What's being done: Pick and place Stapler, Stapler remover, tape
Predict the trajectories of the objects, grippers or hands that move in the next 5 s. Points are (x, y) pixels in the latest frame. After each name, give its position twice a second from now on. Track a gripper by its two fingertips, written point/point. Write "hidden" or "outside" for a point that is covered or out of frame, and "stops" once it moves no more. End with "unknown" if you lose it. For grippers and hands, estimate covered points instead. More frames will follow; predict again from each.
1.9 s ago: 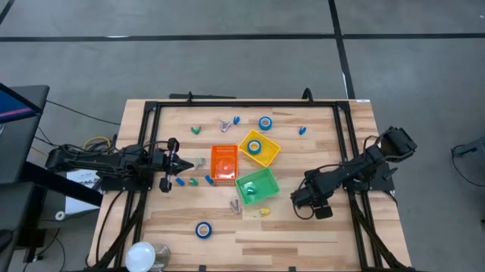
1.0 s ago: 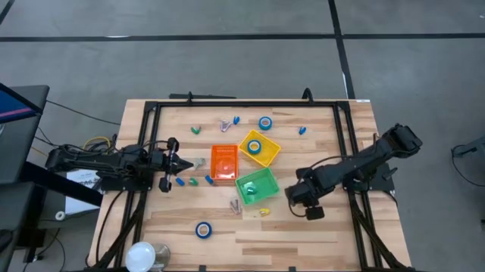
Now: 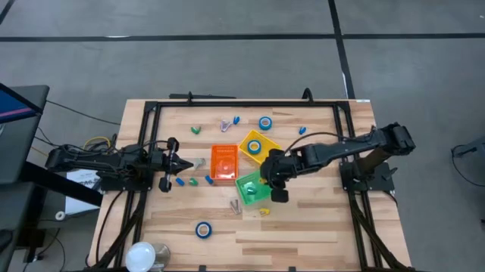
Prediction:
robot's right gripper: (265, 184)/(265, 179) (260, 182)/(261, 178) (260, 182)/(261, 177) (261, 183)/(262, 173) (263, 191)/(263, 178) (270, 217)/(266, 202) (268, 222)/(265, 208) (268, 221)/(265, 208) (267, 218)/(266, 209) (267, 216)/(266, 212) (259, 217)/(258, 212)

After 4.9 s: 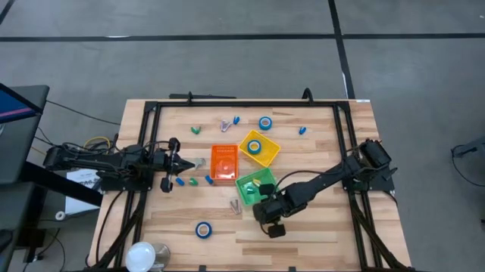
robot's right gripper: (261, 218)/(261, 214) (253, 196)/(253, 192) (262, 184)/(263, 180) (267, 185)/(267, 181) (267, 188)/(267, 183) (265, 185)/(266, 174) (271, 158)/(275, 147) (283, 140)/(289, 132) (290, 127)/(299, 123) (299, 126)/(309, 126) (297, 128)/(308, 128)

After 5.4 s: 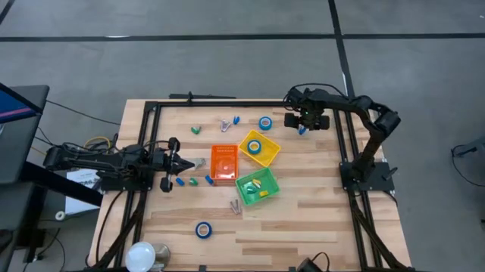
blue mini stapler: (302, 130) (302, 130) hidden hidden hidden hidden hidden hidden hidden (265, 179) (265, 178)
robot's right gripper: (297, 129)/(307, 130) (296, 131)/(306, 132) (299, 131)/(303, 131) (299, 129)/(302, 129) (293, 124)/(296, 124) (278, 132)/(281, 132) (267, 146)/(269, 145) (263, 171)/(265, 169) (269, 184)/(270, 182) (267, 184)/(269, 181) (267, 181)/(268, 178)

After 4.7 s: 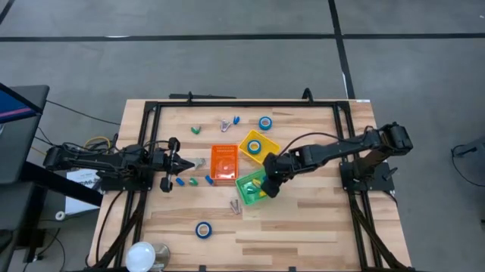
robot's right gripper: (267, 182)/(269, 179) (267, 179)/(268, 177) (267, 180)/(269, 177) (266, 181)/(271, 174) (262, 174)/(266, 166) (257, 161)/(260, 153) (272, 163)/(273, 155) (288, 169)/(288, 165) (294, 167)/(294, 167) (298, 164)/(298, 164) (301, 163)/(301, 163)

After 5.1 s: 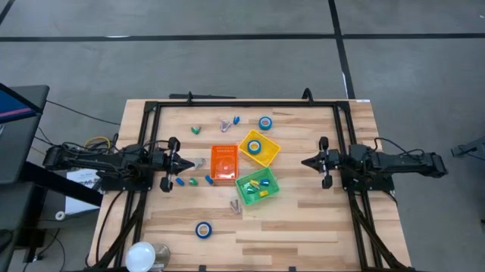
robot's left gripper: (194, 165)/(194, 165) (194, 165)/(194, 165) (194, 165)/(194, 165) (194, 164)/(194, 165) (194, 164)/(194, 164) (190, 161)/(190, 161) (192, 161)/(192, 161) (208, 166)/(205, 173) (210, 171)/(205, 181) (201, 182)/(197, 192) (197, 192)/(193, 202)

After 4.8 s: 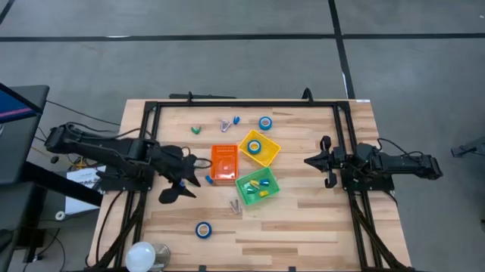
robot's left gripper: (199, 188)/(195, 198) (196, 202)/(193, 211) (198, 209)/(195, 220) (199, 216)/(198, 226) (201, 214)/(201, 230) (201, 215)/(202, 229) (202, 215)/(203, 226) (204, 219)/(204, 225) (206, 218)/(206, 220) (206, 218)/(206, 222) (202, 211)/(202, 224)

